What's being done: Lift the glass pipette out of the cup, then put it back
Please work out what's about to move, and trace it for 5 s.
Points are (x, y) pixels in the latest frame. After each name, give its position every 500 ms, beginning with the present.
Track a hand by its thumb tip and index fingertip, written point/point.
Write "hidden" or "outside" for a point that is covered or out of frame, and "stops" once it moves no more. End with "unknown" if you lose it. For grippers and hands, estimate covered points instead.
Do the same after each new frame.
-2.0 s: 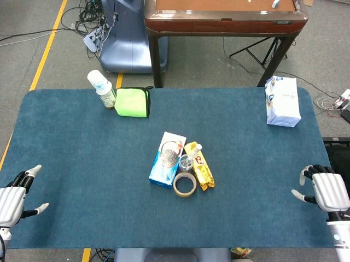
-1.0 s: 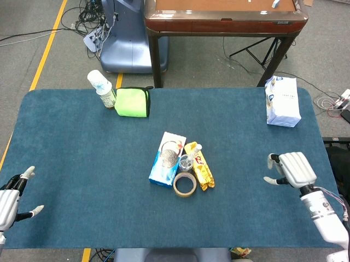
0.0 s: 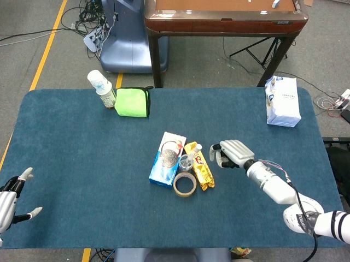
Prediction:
glass pipette with white cap: (192, 154) (192, 154) (188, 152) (183, 156) stops
right robot hand: (217, 154)/(212, 160) (205, 155)/(200, 161) (199, 154)/(193, 158) (193, 152)/(187, 157) (193, 155)/(189, 155) (200, 159)/(200, 148) (188, 160)/(192, 147) (181, 163)/(183, 149) (179, 163)/(180, 151) (179, 161)/(179, 152) (180, 159)/(180, 152)

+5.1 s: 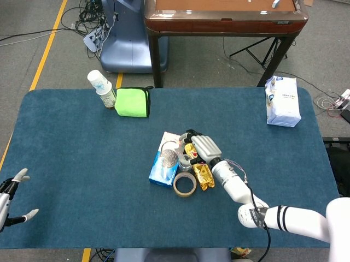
glass pipette with white cap: (182, 157) (182, 156) (189, 156) (207, 155) (220, 154) (228, 157) (222, 156) (227, 157) stops
left robot hand: (38, 210)/(27, 169) (38, 210)/(27, 169) (40, 210)/(30, 169) (44, 210)/(35, 170) stops
right robot hand: (180, 158)/(180, 152) (180, 159)/(181, 150) (189, 159)/(189, 148) (206, 159)/(209, 146) (219, 158)/(221, 146) (227, 160)/(228, 148) (222, 159)/(224, 150) (226, 159)/(228, 148) (227, 158)/(231, 147) stops

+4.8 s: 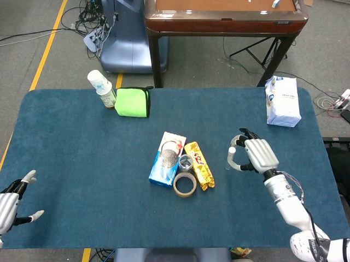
glass pipette with white cap: (230, 158) (228, 154) (236, 153) (217, 150) (201, 146) (190, 148) (186, 153) (185, 156) (186, 157) (186, 160) (182, 160)
left robot hand: (44, 211)/(35, 171) (43, 211)/(35, 171) (43, 211)/(34, 171) (43, 211)/(34, 171) (41, 211)/(31, 170) (39, 211)/(28, 170) stops
right robot hand: (229, 160)/(232, 147) (228, 156)/(231, 145) (234, 156)/(238, 144) (216, 153)/(220, 142) (200, 149)/(205, 136) (190, 151)/(193, 138) (186, 154)/(188, 141) (185, 158)/(188, 146) (186, 160)/(189, 148) (185, 164)/(189, 151) (192, 170)/(192, 152)

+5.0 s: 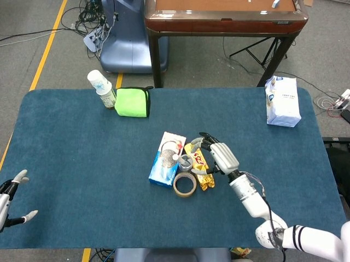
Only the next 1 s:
left robot hand: (38, 211)/(27, 170) (42, 211)/(32, 170) (48, 209)/(40, 169)
right robot hand: (192, 170)/(192, 152) (229, 170)/(229, 151) (271, 183)/(274, 164)

